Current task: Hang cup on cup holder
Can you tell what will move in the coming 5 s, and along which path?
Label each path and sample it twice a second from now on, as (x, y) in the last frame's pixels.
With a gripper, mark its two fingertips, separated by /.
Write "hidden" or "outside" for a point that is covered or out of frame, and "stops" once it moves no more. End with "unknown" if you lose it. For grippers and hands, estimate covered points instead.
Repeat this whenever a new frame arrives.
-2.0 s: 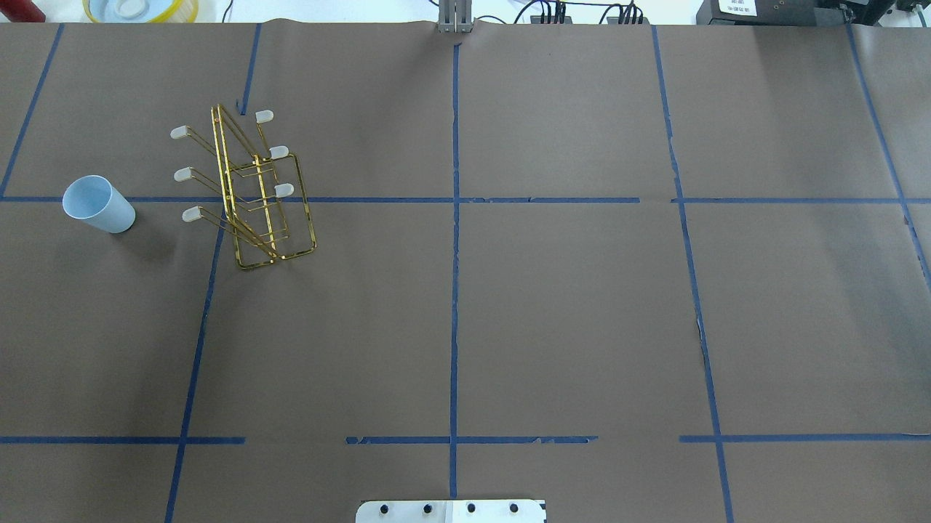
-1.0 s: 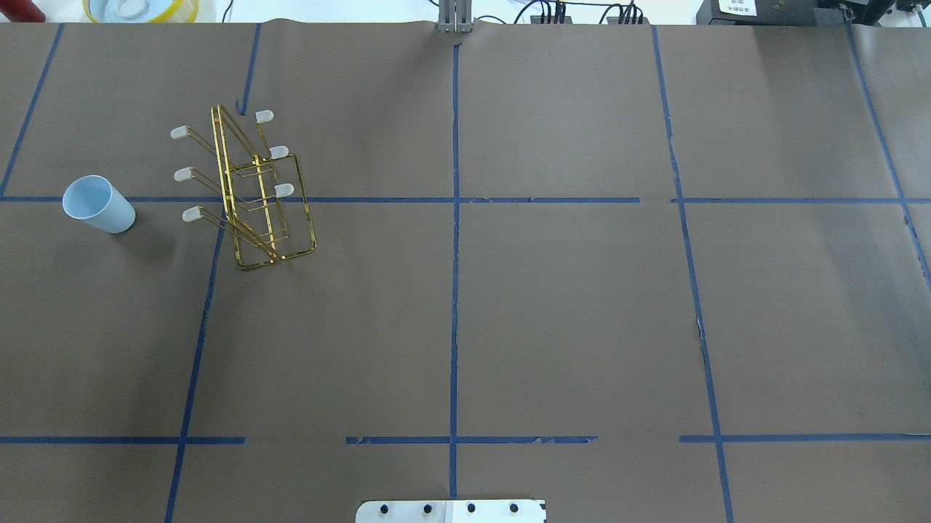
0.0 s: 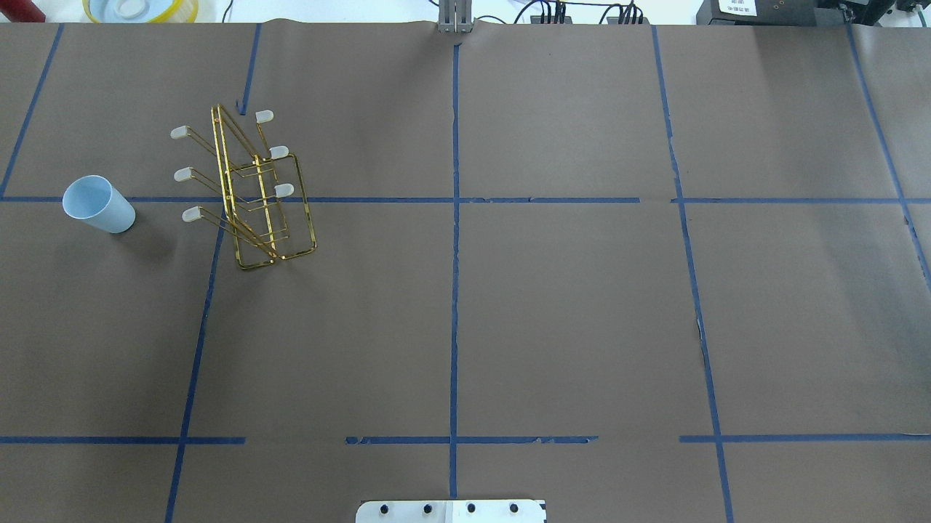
robot's left gripper: outside outside outside outside outside outside/(17, 151) outside/(19, 182) outside/(31, 211) outside/(46, 228) (16, 262)/(74, 264) (25, 266)/(83, 268)

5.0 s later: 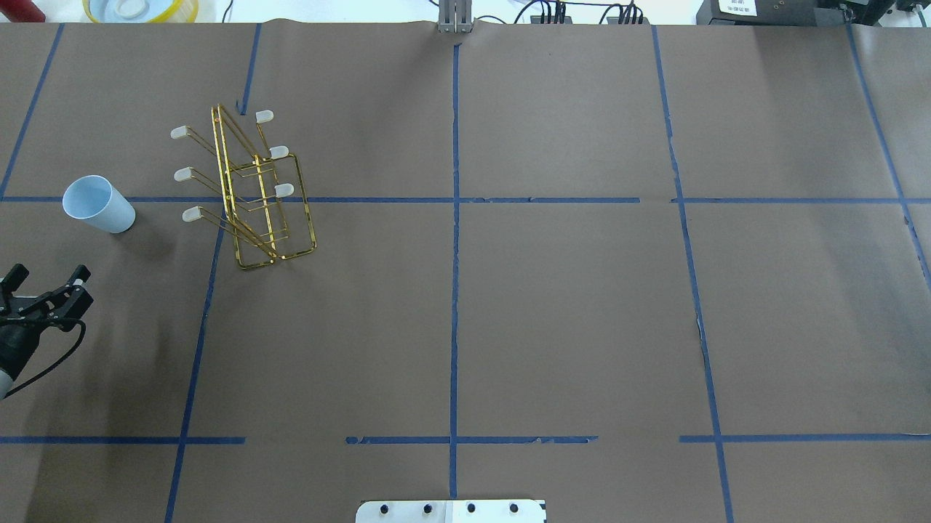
light blue cup: (99, 203) (99, 203) (99, 203) (99, 203) (99, 203) (99, 203) (99, 203) (99, 203) (99, 202) (93, 187) (79, 170)
robot's left gripper: (26, 265)/(84, 267) (47, 251)/(104, 250) (58, 236)/(114, 233) (65, 209)/(121, 204) (74, 202)/(129, 196) (77, 202)/(132, 196) (80, 202)/(134, 196) (84, 205)/(137, 199) (92, 208)/(137, 202) (100, 203)/(137, 199) (75, 173)/(119, 177)

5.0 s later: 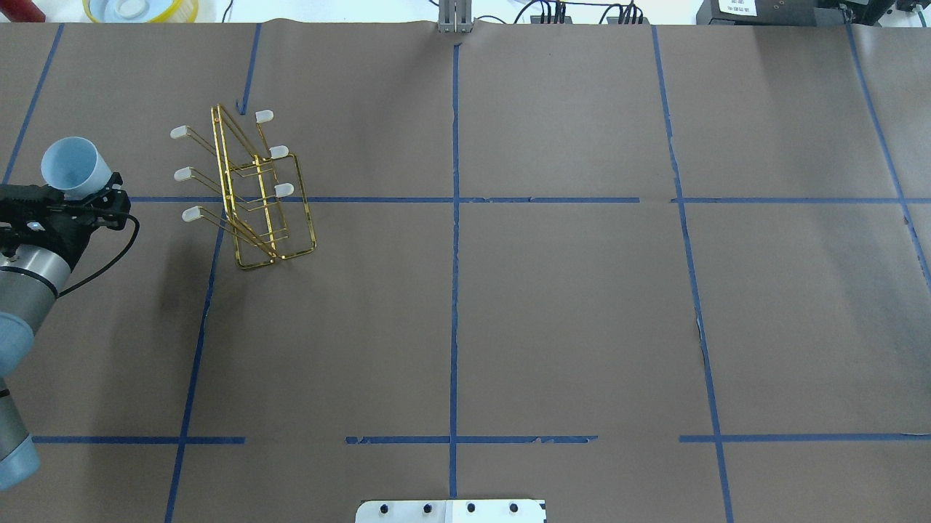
light blue cup: (77, 169) (51, 172) (48, 172) (41, 171) (32, 171) (24, 170) (34, 186) (44, 200) (65, 209) (93, 208) (121, 206)
robot's left gripper: (73, 172)/(117, 177) (42, 168)/(92, 184) (26, 161)/(75, 188) (8, 135)/(49, 169) outside/(3, 144) outside (8, 149)/(1, 171) (30, 170)/(11, 187) (60, 180)/(37, 195) (90, 181)/(68, 195) (119, 182)/(96, 197)

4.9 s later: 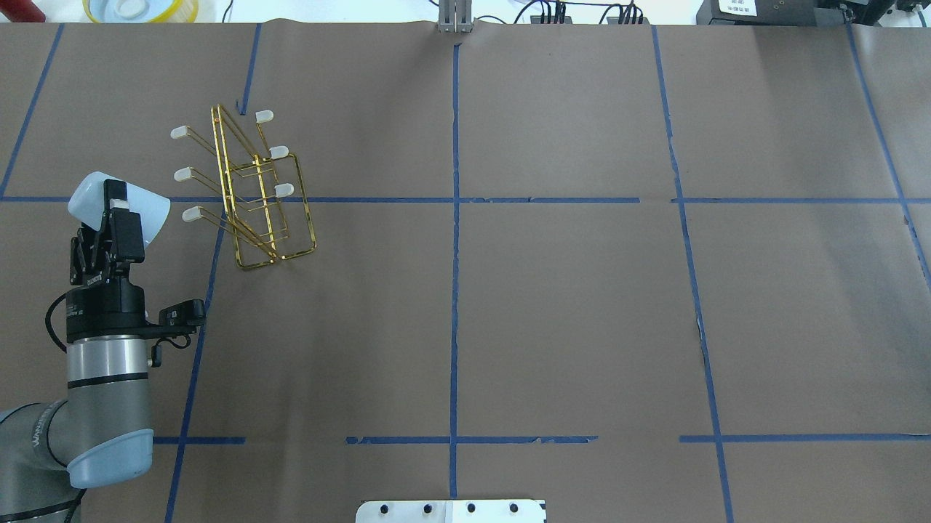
light blue cup: (119, 208) (126, 200) (138, 192) (148, 193) (165, 196) (178, 197) (190, 207) (202, 221) stops
robot's left gripper: (116, 182)/(94, 197) (120, 176)/(98, 191) (135, 165)/(113, 180) (145, 170)/(122, 185) (165, 174)/(141, 187) (179, 176)/(153, 189) (186, 177)/(160, 190) (193, 179)/(160, 198) (171, 173)/(143, 195) (91, 166)/(90, 197) (55, 164)/(94, 205)

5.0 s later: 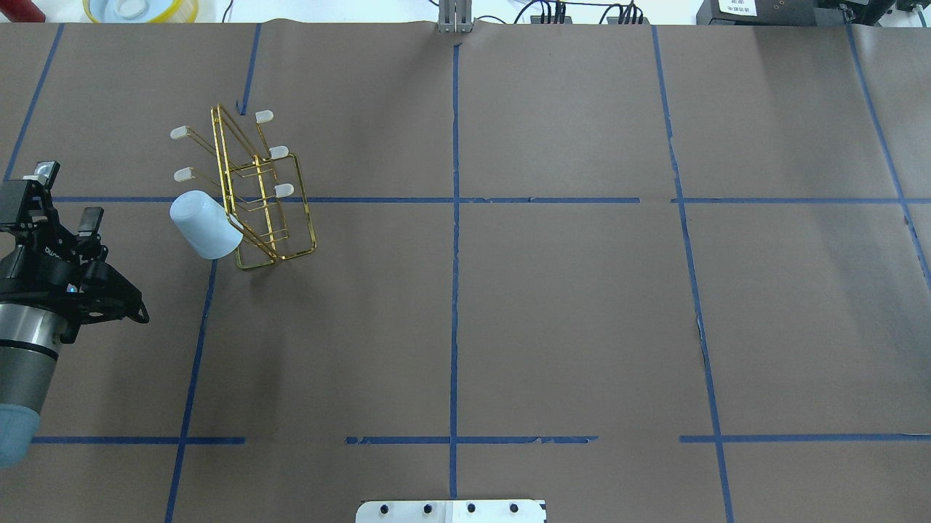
robot's left gripper: (54, 164)/(95, 205) (59, 152)/(115, 200) (89, 180)/(143, 224) (96, 209)/(144, 241) (13, 174)/(65, 197) outside/(14, 204) outside outside outside stops

